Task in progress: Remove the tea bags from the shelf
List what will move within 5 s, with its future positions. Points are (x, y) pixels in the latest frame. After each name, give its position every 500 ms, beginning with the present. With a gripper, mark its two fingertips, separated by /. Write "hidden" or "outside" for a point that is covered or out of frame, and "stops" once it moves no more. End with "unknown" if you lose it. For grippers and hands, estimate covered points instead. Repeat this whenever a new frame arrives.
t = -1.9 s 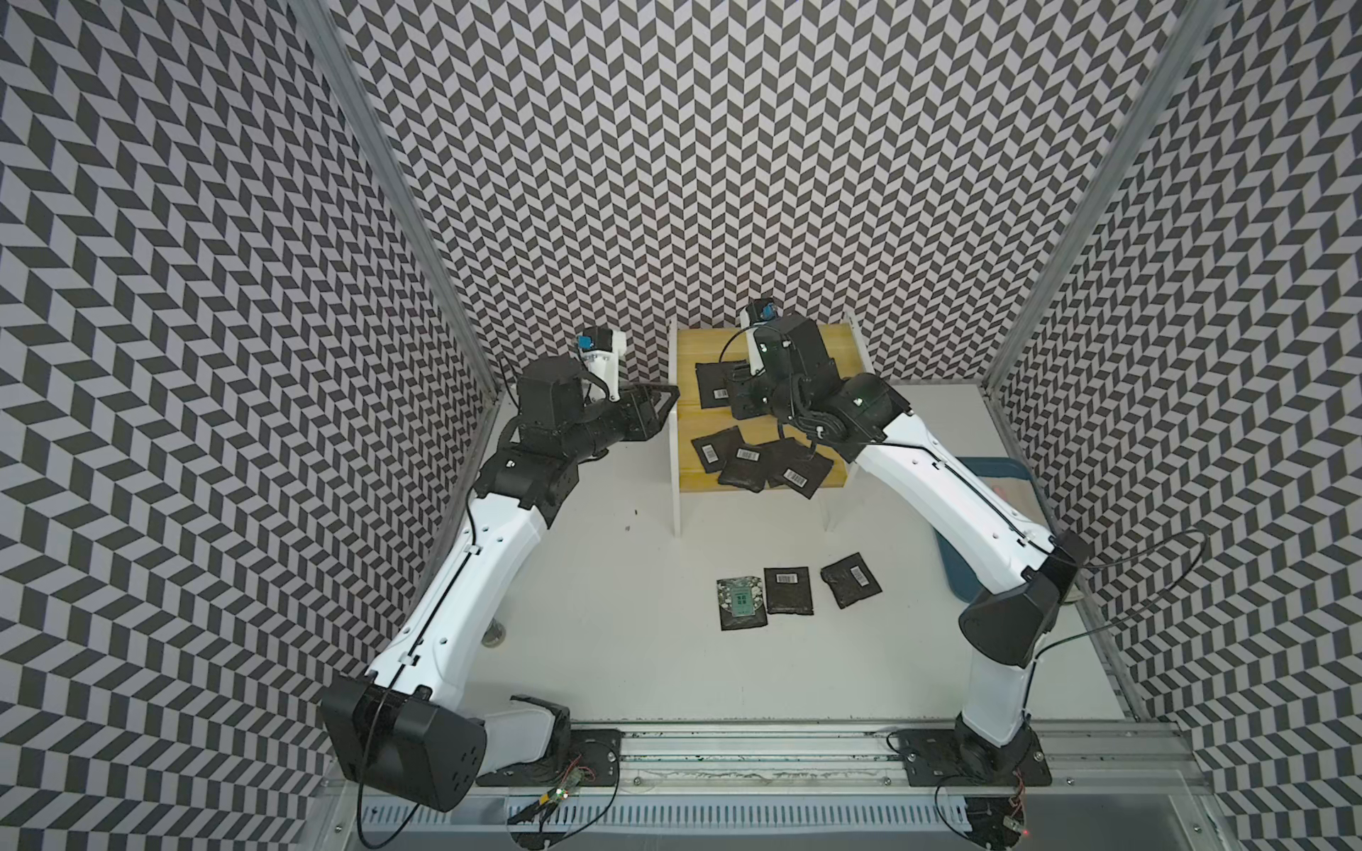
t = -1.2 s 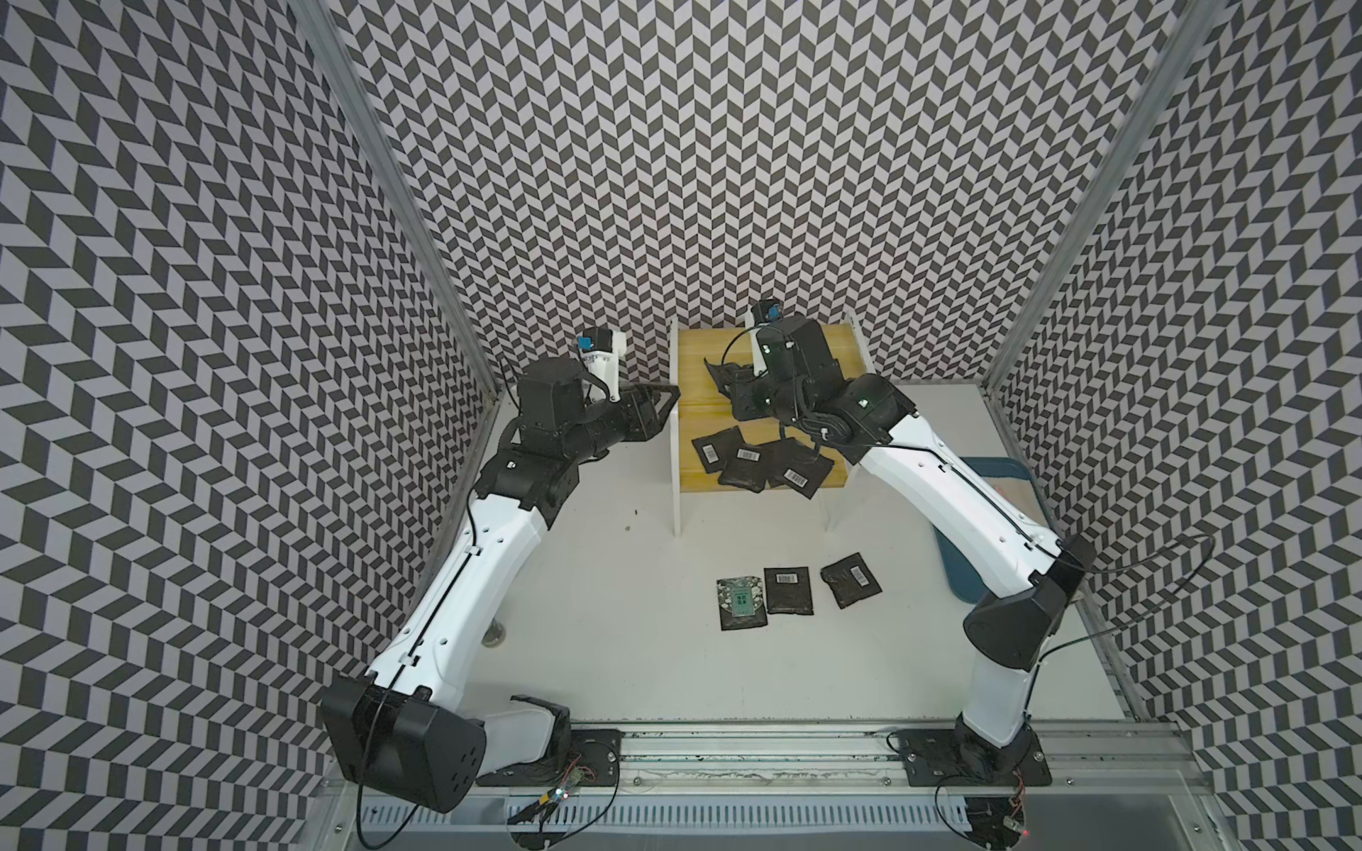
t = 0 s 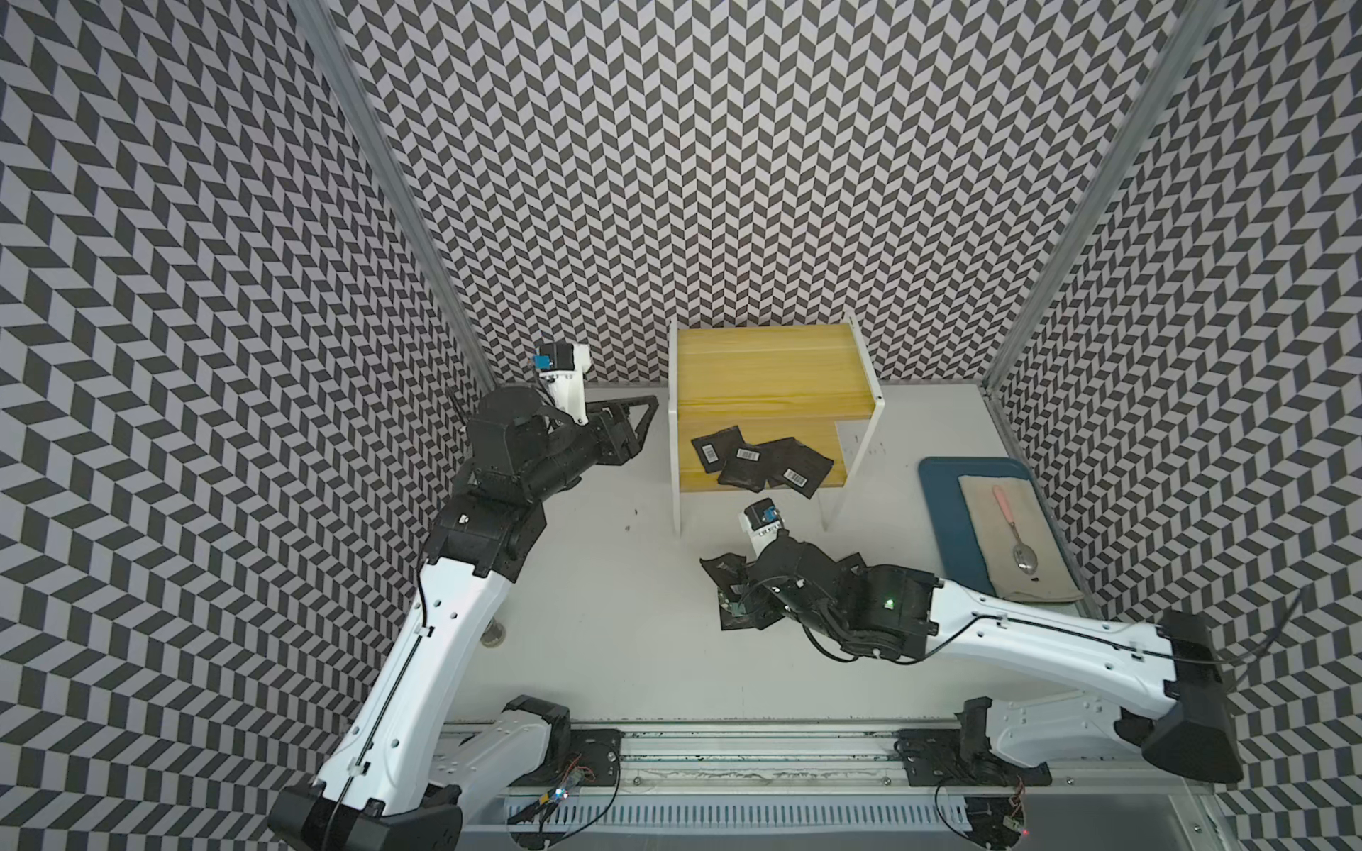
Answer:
black tea bag: (723, 570) (685, 608) (678, 611) stops
robot's left gripper: (629, 403)/(656, 401) (618, 456)/(645, 453) (614, 464)/(642, 460) (613, 466)/(640, 461) (616, 466)/(642, 462) (618, 480)/(644, 477) (638, 495)/(661, 493) (651, 495)/(677, 494) (652, 460)/(683, 459) stops
robot's right gripper: (738, 573)/(744, 570) (697, 605)/(702, 602) (692, 597)/(700, 594) (693, 594)/(707, 590) (699, 570)/(717, 563) (711, 575)/(733, 561) (743, 504)/(772, 491) (785, 492)/(816, 488) (805, 508)/(831, 521) (801, 487)/(817, 504) (798, 487)/(808, 501)

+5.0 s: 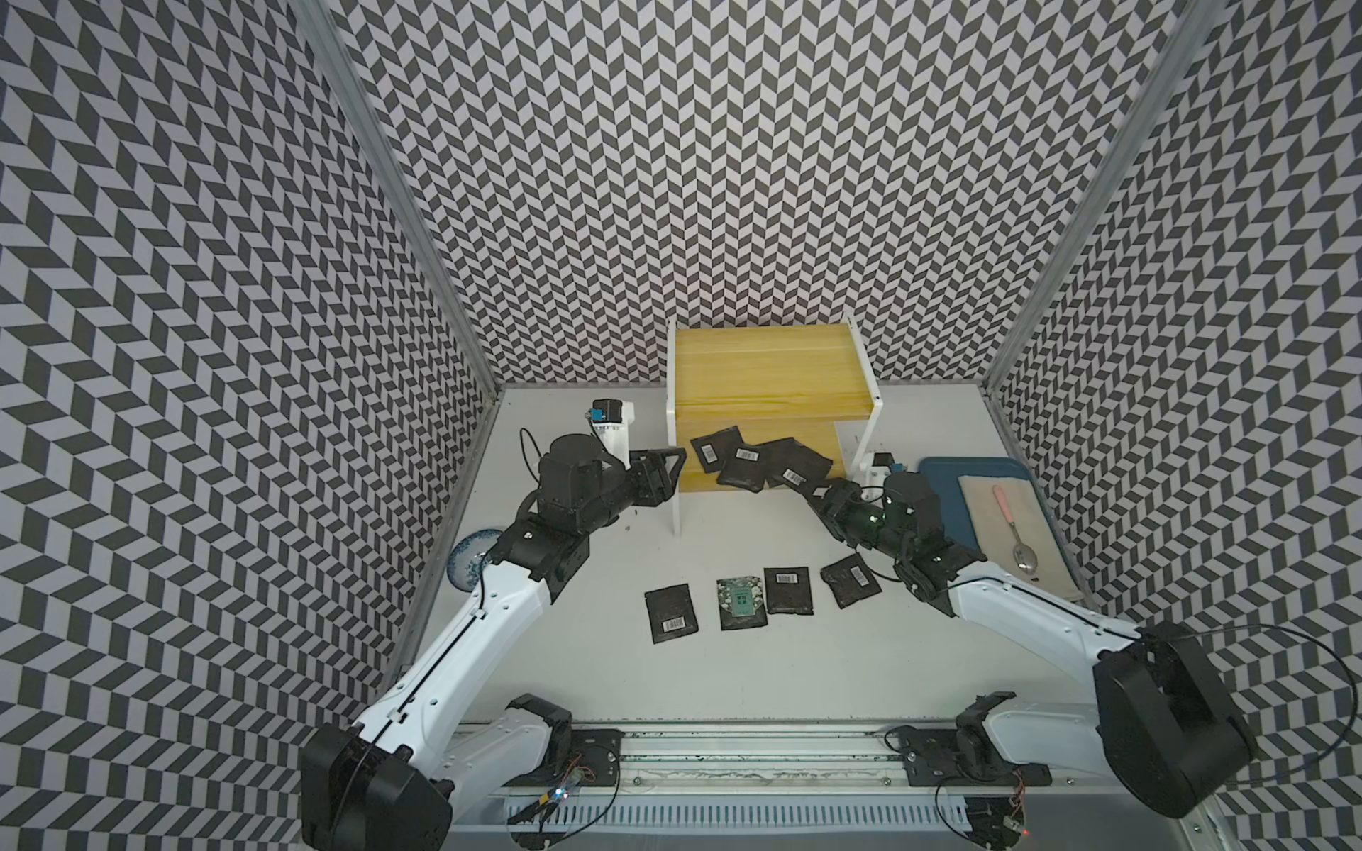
black tea bag: (804, 470) (803, 466) (805, 469) (812, 479) (835, 496) (877, 525) (903, 545) (903, 554) (897, 555) (890, 553) (886, 551)
robot's right gripper: (798, 486)/(807, 500) (800, 489)/(802, 491) (806, 489)/(806, 490) (810, 500)/(811, 501) (835, 520)/(836, 520) (881, 542)/(882, 543) (894, 558)/(894, 559) (894, 576)/(896, 577) (889, 578)/(890, 580) (887, 566)/(894, 578) (887, 563)/(895, 576)

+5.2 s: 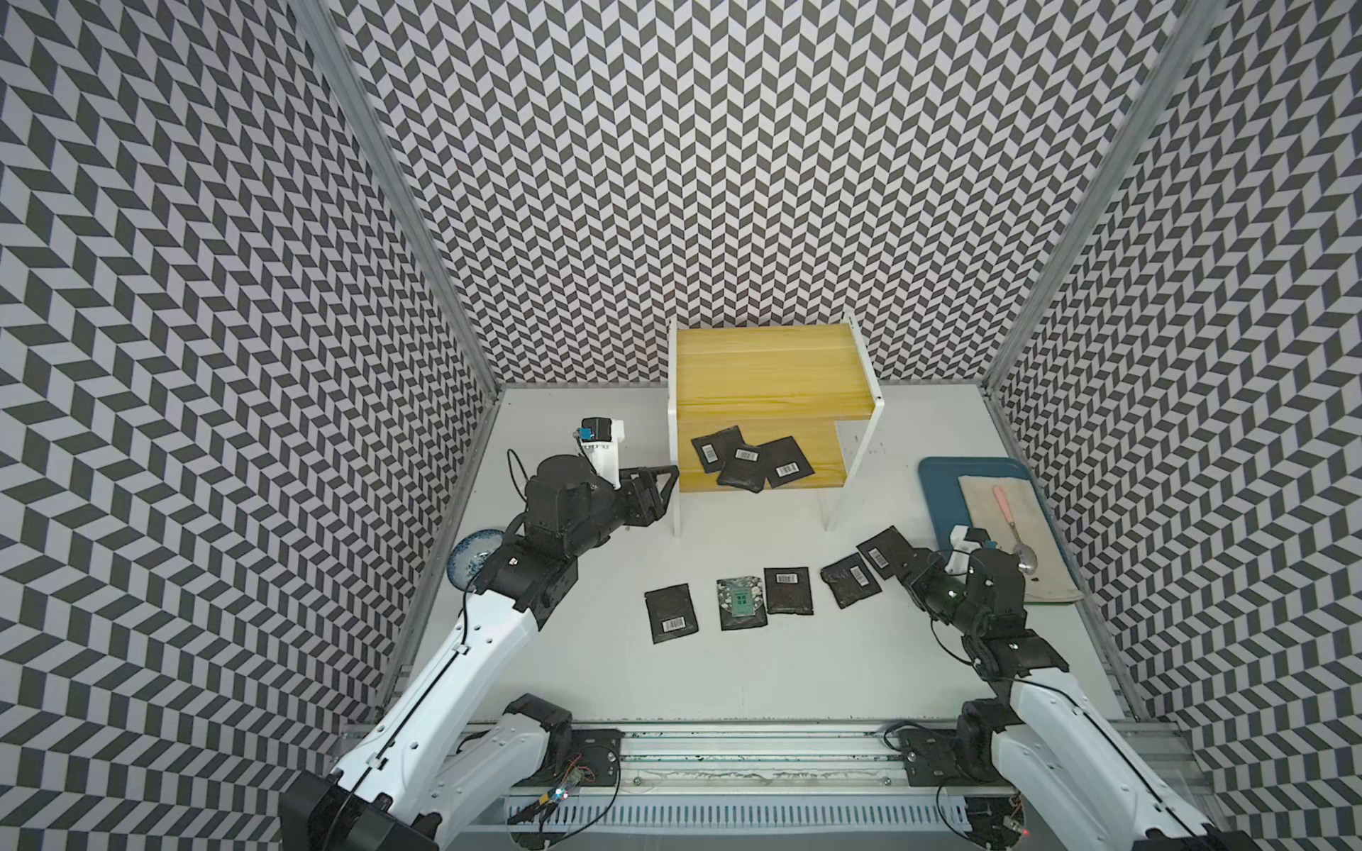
black tea bag: (745, 466) (745, 466) (745, 466) (745, 466) (745, 466) (745, 466) (743, 464) (744, 462) (755, 473) (792, 519) (844, 569)
robot's left gripper: (650, 471)/(678, 471) (653, 458)/(682, 458) (664, 439)/(684, 439) stops
robot's right gripper: (887, 550)/(896, 563) (854, 529)/(867, 542) (792, 532)/(807, 541) (756, 504)/(767, 518) (749, 490)/(757, 503) (749, 484)/(753, 492) (749, 489)/(750, 490) (755, 481)/(755, 482) (763, 498)/(764, 498) (803, 549)/(804, 550) (860, 595)/(861, 596)

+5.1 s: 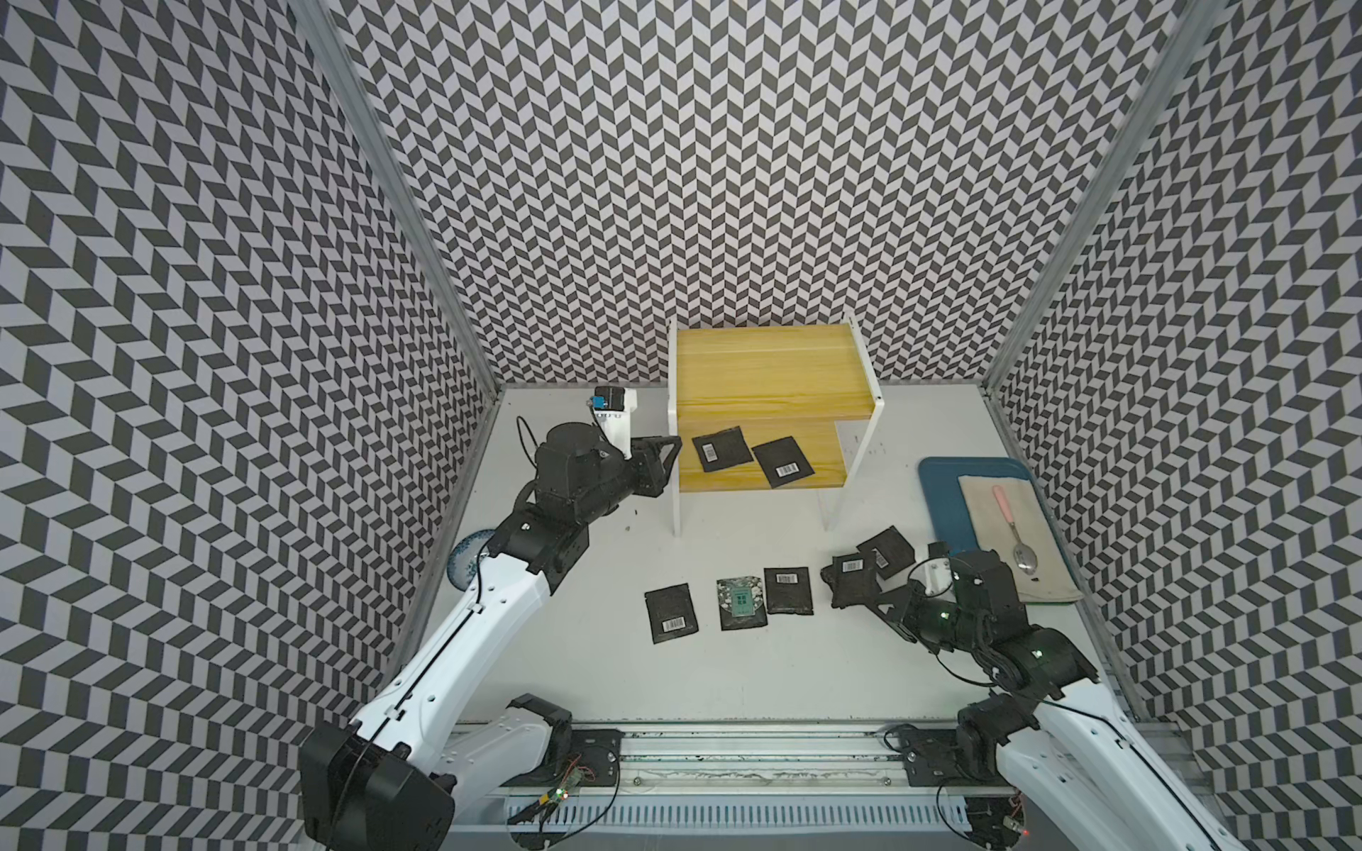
black tea bag: (855, 579) (862, 621) stops
robot's right gripper: (866, 603)/(867, 604) (877, 646)/(878, 647) (882, 653)/(888, 658) (885, 632)/(901, 644) (874, 585)/(894, 598) (829, 560)/(846, 569) (806, 550)/(823, 557) (791, 538)/(808, 545) (777, 523)/(794, 532) (764, 503)/(781, 517) (773, 479)/(785, 497)

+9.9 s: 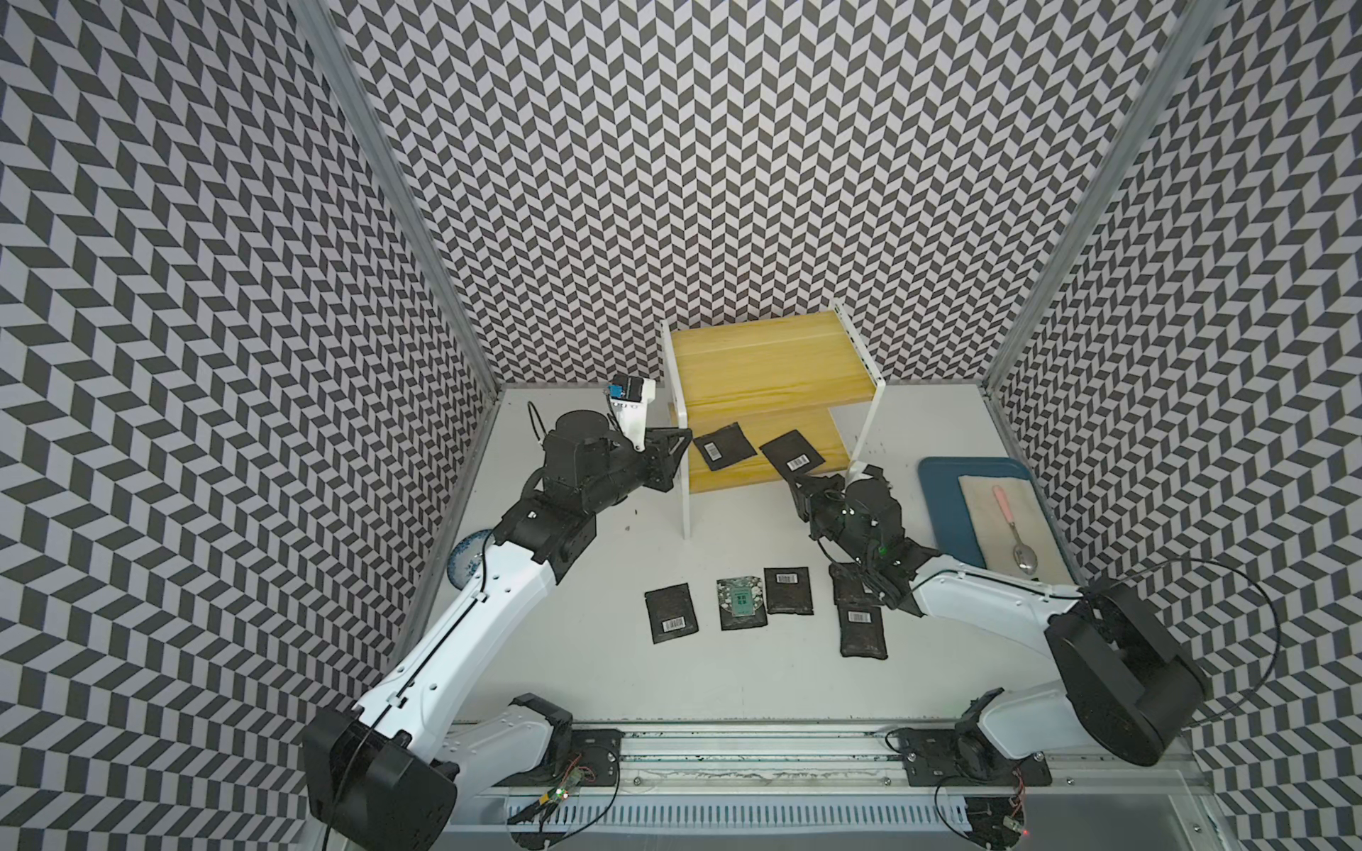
black tea bag: (792, 455) (795, 458) (801, 467) (807, 508) (814, 585) (813, 638) (810, 648) stops
robot's right gripper: (791, 473)/(791, 475) (793, 471)/(793, 472) (800, 477)/(800, 479) (822, 520)/(822, 521) (826, 610)/(827, 610) (833, 666)/(834, 666) (829, 668)/(830, 669) (827, 661)/(830, 663) (823, 646)/(834, 650) (807, 587)/(824, 595) (767, 544)/(790, 559)

